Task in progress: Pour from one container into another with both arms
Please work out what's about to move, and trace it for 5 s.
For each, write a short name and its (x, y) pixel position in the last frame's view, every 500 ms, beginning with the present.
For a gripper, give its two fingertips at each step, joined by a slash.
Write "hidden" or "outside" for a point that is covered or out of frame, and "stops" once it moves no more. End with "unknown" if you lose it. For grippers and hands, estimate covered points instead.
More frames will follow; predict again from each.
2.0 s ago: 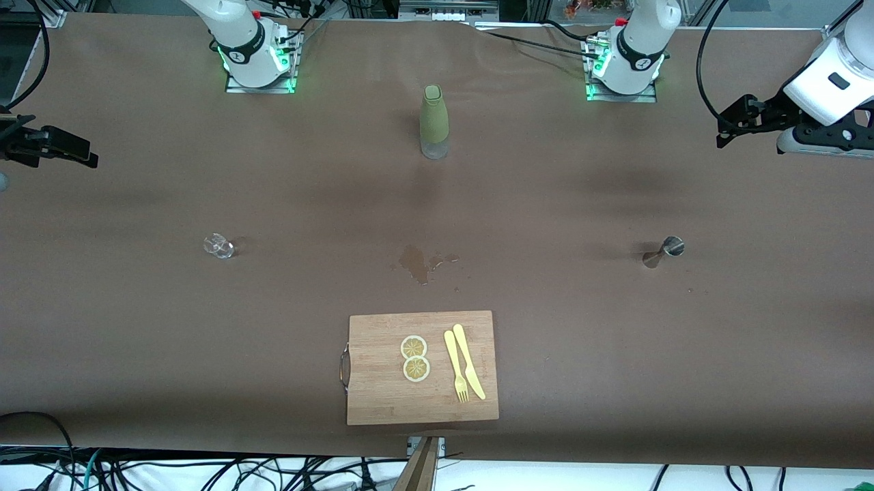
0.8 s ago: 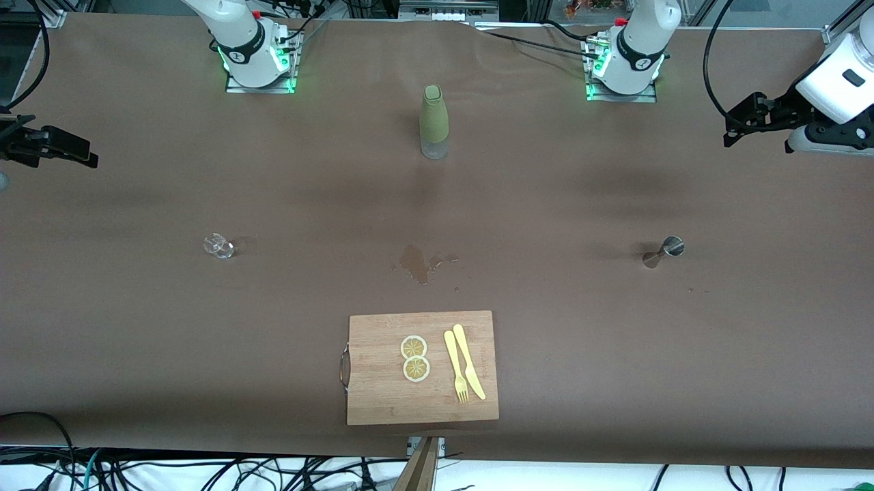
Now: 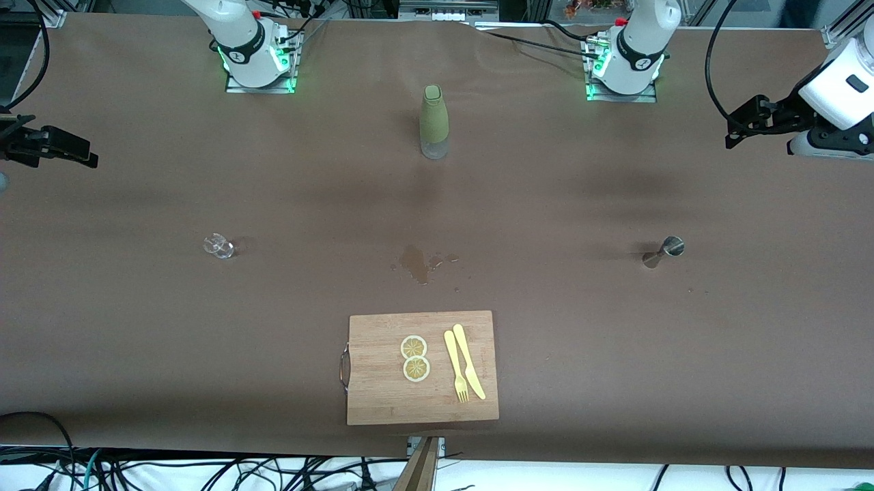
robot's left gripper: (729, 143)/(785, 148) (729, 142)/(786, 147) (729, 139)/(786, 146) (734, 135)/(789, 154) (754, 139)/(804, 168) (753, 154)/(789, 190) (748, 171)/(771, 212) (728, 197)/(741, 238) (715, 209)/(725, 248) (701, 217)/(710, 255) (684, 224)/(693, 261)
robot's right gripper: (39, 162)/(93, 163) (39, 162)/(93, 163) (39, 162)/(93, 163) (39, 162)/(93, 163) (39, 162)/(93, 163) (39, 162)/(93, 163) (45, 166)/(99, 165) (69, 199)/(112, 178) (109, 234)/(129, 202) (130, 258)/(139, 220) (160, 269)/(166, 233)

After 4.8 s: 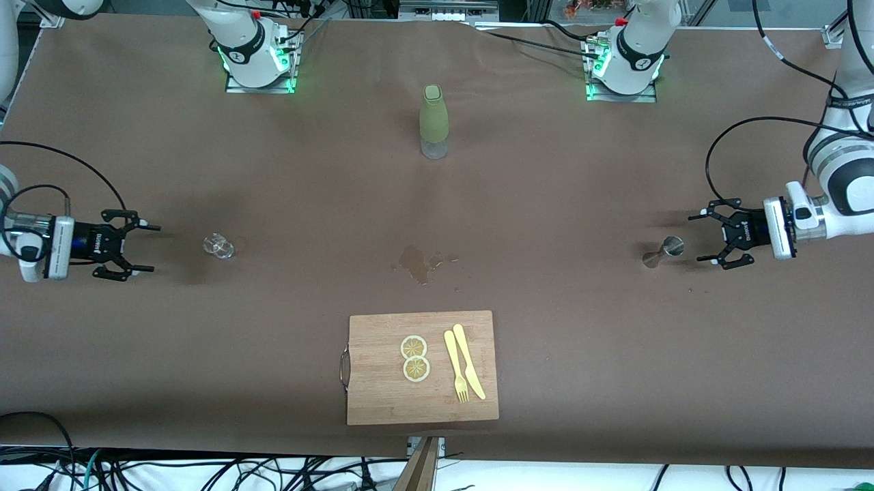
small clear glass: (218, 245) (218, 245) (218, 245) (218, 245) (218, 245) (218, 245) (218, 245) (220, 246) (224, 250) (231, 254) (252, 259)
metal jigger: (664, 252) (664, 252) (664, 252) (664, 252) (664, 252) (664, 252) (664, 252) (663, 252) (660, 252) (660, 253) (645, 257)
robot's left gripper: (689, 222)/(698, 259) (676, 228)/(686, 263) (668, 230)/(678, 266) (660, 229)/(668, 264) (654, 235)/(662, 269) (646, 241)/(654, 276) (639, 245)/(646, 276) (636, 255)/(638, 266) (636, 258)/(636, 261) (636, 255)/(637, 259) (624, 259)/(625, 263)
robot's right gripper: (154, 267)/(160, 230) (168, 274)/(176, 237) (191, 267)/(198, 232) (204, 262)/(210, 228) (215, 264)/(220, 230) (221, 262)/(226, 233) (225, 258)/(228, 236) (228, 257)/(230, 239) (230, 262)/(232, 244) (236, 267)/(237, 248) (260, 269)/(259, 249)

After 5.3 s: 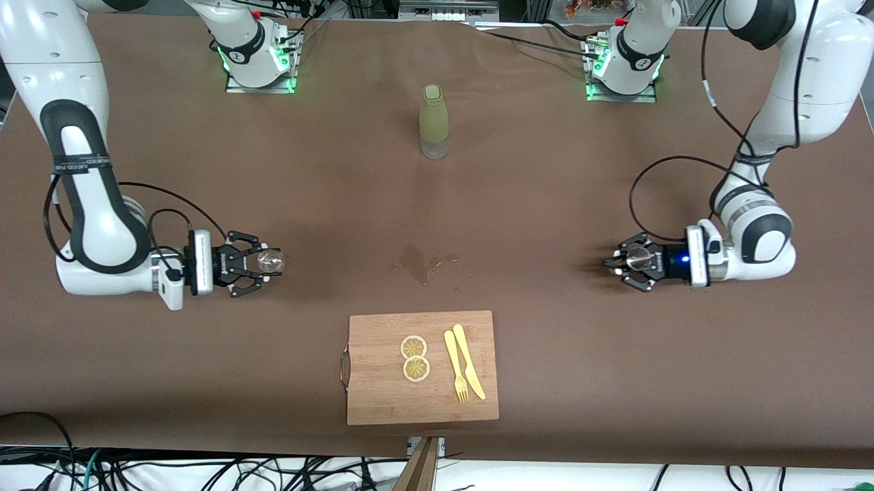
small clear glass: (270, 262) (302, 261) (338, 258) (370, 255) (386, 254) (403, 249) (414, 246) (419, 245) (424, 246) stops
metal jigger: (630, 261) (581, 270) (531, 272) (491, 265) (469, 259) (459, 256) (452, 254) stops
robot's left gripper: (603, 263)/(603, 267) (554, 276)/(554, 279) (502, 277)/(502, 280) (462, 269)/(463, 273) (444, 265)/(445, 269) (436, 264)/(437, 268) (429, 264)/(431, 267) stops
robot's right gripper: (279, 272)/(278, 252) (307, 273)/(306, 251) (342, 269)/(342, 247) (369, 266)/(371, 245) (384, 268)/(386, 247) (399, 263)/(402, 242) (407, 258)/(411, 238) (411, 259)/(414, 239) (413, 260)/(417, 240) stops

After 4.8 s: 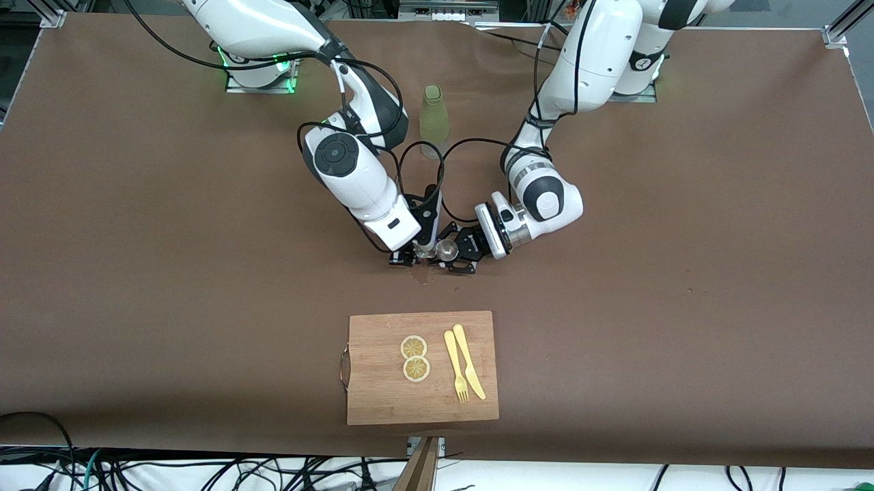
small clear glass: (429, 248) (432, 248) (434, 248) (436, 248) (437, 248) (438, 248) (439, 249) (439, 249) (440, 250) (433, 258) (419, 270)
metal jigger: (445, 254) (445, 254) (445, 254) (445, 254) (445, 254) (445, 254) (445, 254) (445, 254) (445, 254) (450, 257) (471, 272)
robot's left gripper: (427, 263)/(428, 266) (427, 264)/(429, 267) (428, 264)/(429, 267) (427, 264)/(429, 267) (427, 263)/(428, 266) (427, 263)/(428, 266) (426, 262)/(427, 265) (426, 262)/(427, 265) (426, 262)/(427, 265) (428, 265)/(429, 268) (453, 288)/(455, 291)

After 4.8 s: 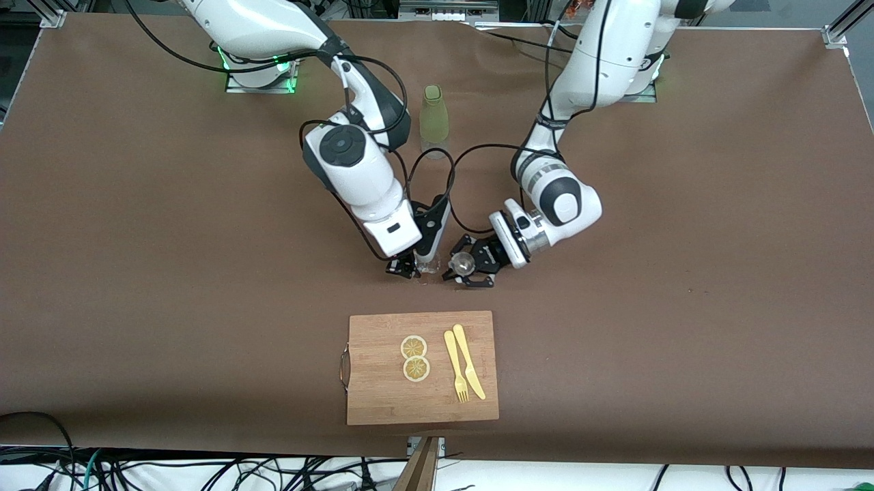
small clear glass: (427, 265) (399, 281) (350, 284) (301, 286) (252, 289) (243, 275) (234, 261) (229, 256) stops
metal jigger: (460, 266) (497, 285) (558, 280) (620, 274) (681, 269) (681, 265) (680, 262) stops
robot's left gripper: (442, 279)/(444, 283) (475, 299)/(477, 302) (523, 309)/(525, 312) (589, 296)/(590, 300) (648, 277)/(649, 281) (659, 268)/(660, 271) (653, 270)/(654, 273) (656, 266)/(657, 269) (653, 265)/(654, 269) (652, 258)/(659, 279) (659, 249)/(670, 284)
robot's right gripper: (416, 277)/(423, 257) (391, 294)/(402, 273) (349, 311)/(361, 291) (297, 314)/(308, 294) (258, 303)/(267, 283) (239, 282)/(244, 262) (238, 273)/(243, 255) (235, 269)/(240, 252) (227, 273)/(236, 243) (200, 273)/(209, 239) (172, 272)/(184, 236)

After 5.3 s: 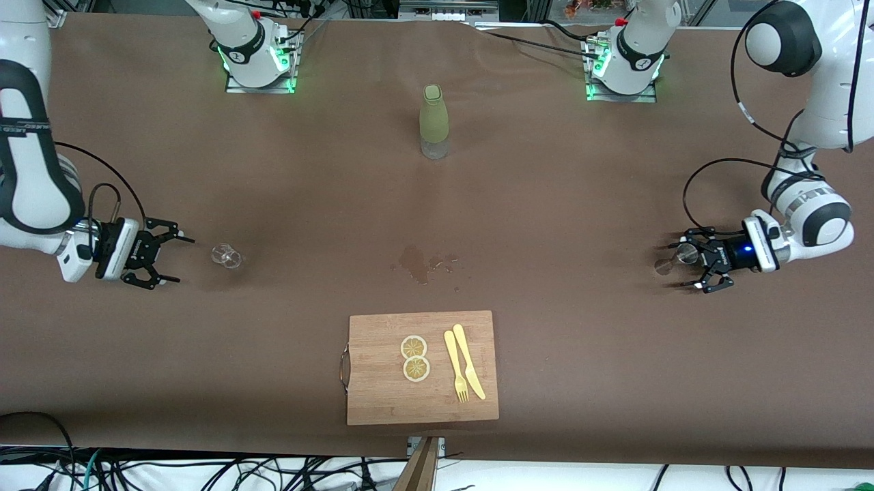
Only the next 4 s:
robot's left gripper: (670, 250)/(681, 285) (703, 247)/(714, 282) (727, 239)/(733, 278) (749, 220)/(757, 262) (749, 209)/(768, 248) (745, 195)/(777, 229) (722, 179)/(766, 202) (728, 158)/(782, 171) (730, 159)/(785, 165)
robot's right gripper: (178, 278)/(191, 243) (171, 277)/(196, 243) (172, 262)/(211, 243) (159, 215)/(206, 212) (79, 173)/(131, 178) (47, 155)/(99, 163) (43, 161)/(94, 169) (45, 171)/(98, 176) (53, 175)/(106, 179)

